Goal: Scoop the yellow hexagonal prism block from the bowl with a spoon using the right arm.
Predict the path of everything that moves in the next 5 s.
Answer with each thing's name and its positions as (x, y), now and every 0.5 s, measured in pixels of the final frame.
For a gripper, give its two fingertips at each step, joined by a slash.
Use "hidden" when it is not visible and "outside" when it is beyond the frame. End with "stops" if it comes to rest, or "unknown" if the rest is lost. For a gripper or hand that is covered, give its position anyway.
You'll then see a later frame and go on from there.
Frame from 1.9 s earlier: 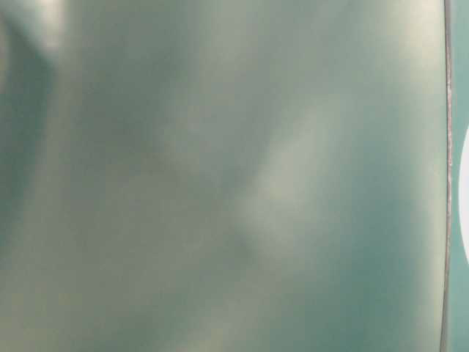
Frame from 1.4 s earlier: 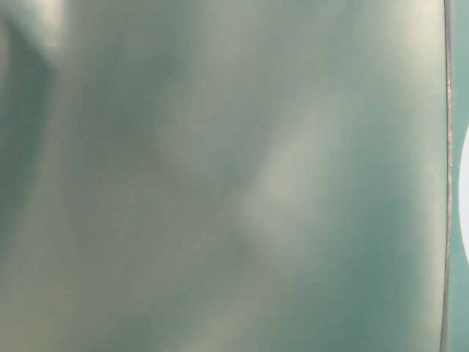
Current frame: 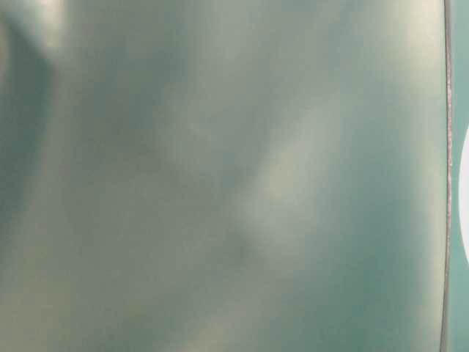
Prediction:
red spoon: hidden hidden hidden (425, 38) (427, 50) (430, 70) (434, 89) (440, 89) (446, 89) hidden hidden
robot gripper: outside outside outside outside outside outside (424, 84)/(419, 92) (443, 88)/(439, 97) (463, 93)/(458, 101) (468, 102)/(465, 109) (468, 113)/(468, 118)

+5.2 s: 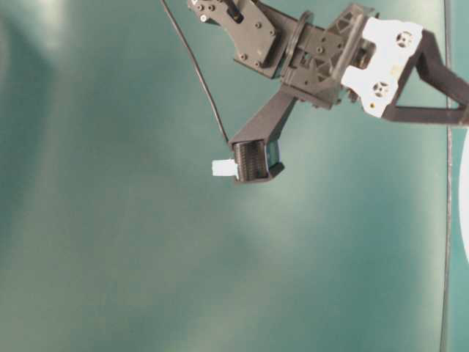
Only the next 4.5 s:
red spoon: hidden hidden (447, 138) (438, 148) (434, 142) (450, 124) (464, 104) (429, 116) (366, 147) (328, 166)
robot gripper: (468, 117)/(468, 122) (468, 140)/(468, 142) (468, 160)/(468, 162) (468, 177)/(468, 178) (468, 176)/(468, 177) (468, 174)/(468, 176) (468, 175)/(468, 177) (425, 163)/(423, 166) (351, 141)/(347, 147) (306, 128)/(300, 135)

